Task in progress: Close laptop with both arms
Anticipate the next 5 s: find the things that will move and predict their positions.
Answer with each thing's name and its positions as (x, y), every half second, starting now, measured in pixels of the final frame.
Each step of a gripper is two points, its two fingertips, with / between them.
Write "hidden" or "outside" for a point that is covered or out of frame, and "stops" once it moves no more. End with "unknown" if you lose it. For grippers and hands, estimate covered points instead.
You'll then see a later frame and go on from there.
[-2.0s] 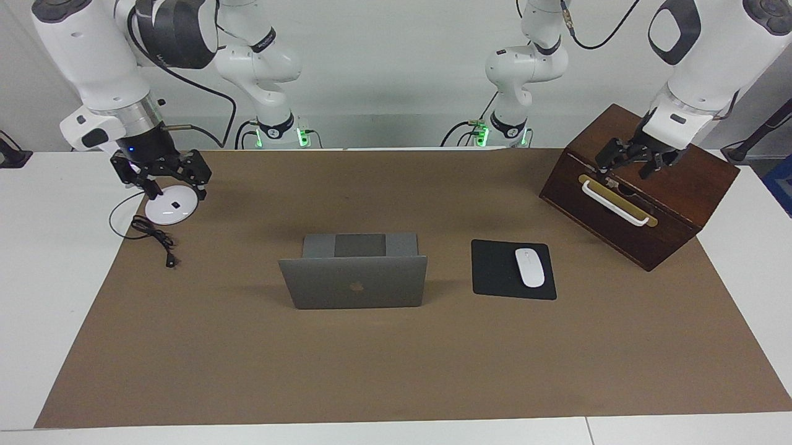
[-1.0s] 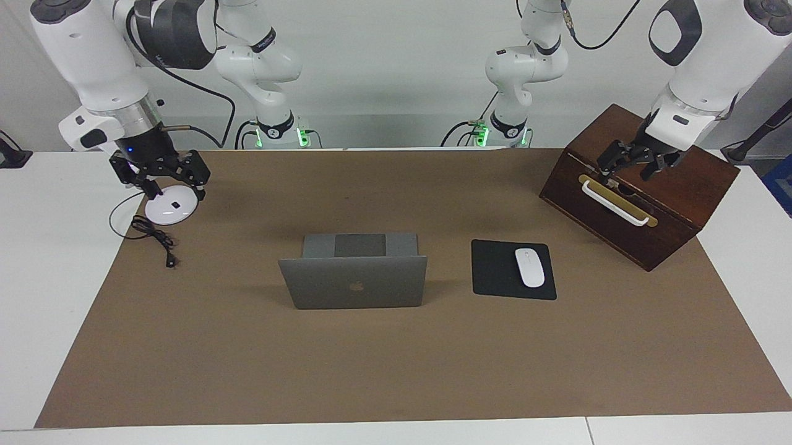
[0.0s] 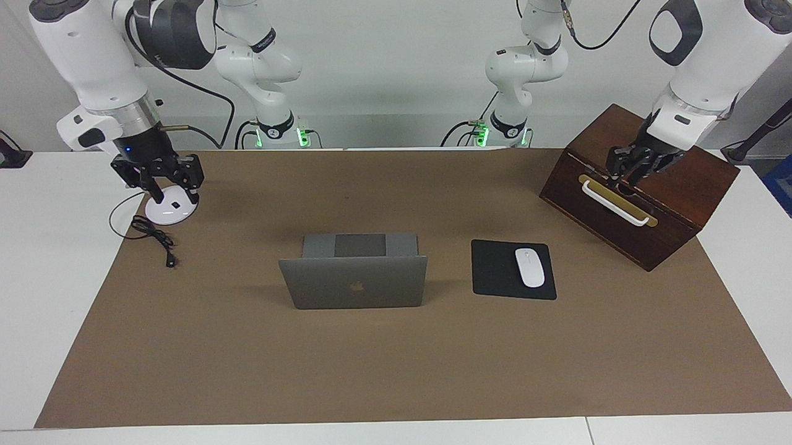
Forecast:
robot's left gripper: (612, 184)/(633, 182) (609, 196)/(610, 196) (557, 212)/(557, 212) (507, 214)/(507, 214) (463, 214)/(464, 214) (436, 225)/(436, 225) (421, 238)/(421, 238) (412, 247)/(412, 248) stops
robot's right gripper: (161, 201)/(194, 201) (174, 205)/(179, 205) (164, 226)/(165, 226) (245, 286)/(245, 286) (333, 270)/(334, 270) (344, 266)/(344, 266) (340, 271)/(340, 271) (339, 275)/(340, 275) (336, 279)/(337, 279) (337, 278)/(337, 278) (338, 265)/(339, 265)

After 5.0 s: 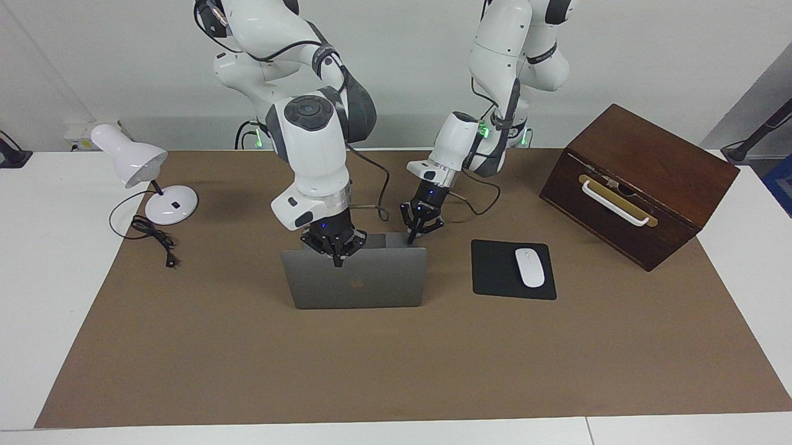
robot's left gripper: (410, 243)/(410, 244) (410, 243)/(410, 243) (410, 243)/(410, 243) (410, 243)/(410, 243) (410, 243)/(410, 243) (410, 243)/(410, 243) (410, 243)/(410, 243) (410, 243)/(410, 243) (418, 240)/(418, 240) (433, 219)/(433, 219) (461, 203)/(461, 203)
robot's right gripper: (338, 265)/(339, 265) (332, 247)/(332, 247) (328, 251)/(328, 251) (329, 256)/(329, 256) (330, 260)/(330, 260) (330, 261)/(330, 261) (327, 255)/(327, 255) (233, 223)/(233, 223) (148, 202)/(148, 202) (168, 201)/(169, 201) (162, 201)/(184, 201)

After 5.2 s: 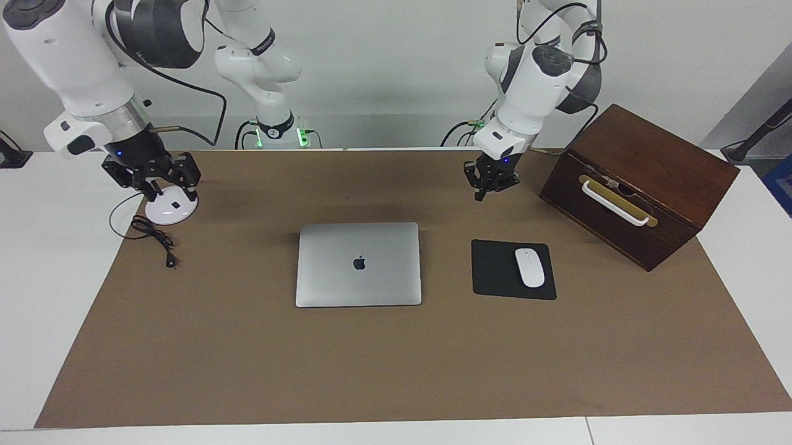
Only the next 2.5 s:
robot's left gripper: (478, 199)/(479, 199) (518, 185)/(548, 187) (578, 180)/(615, 178) (614, 179)/(651, 175) (601, 190)/(638, 186) (598, 186)/(635, 183)

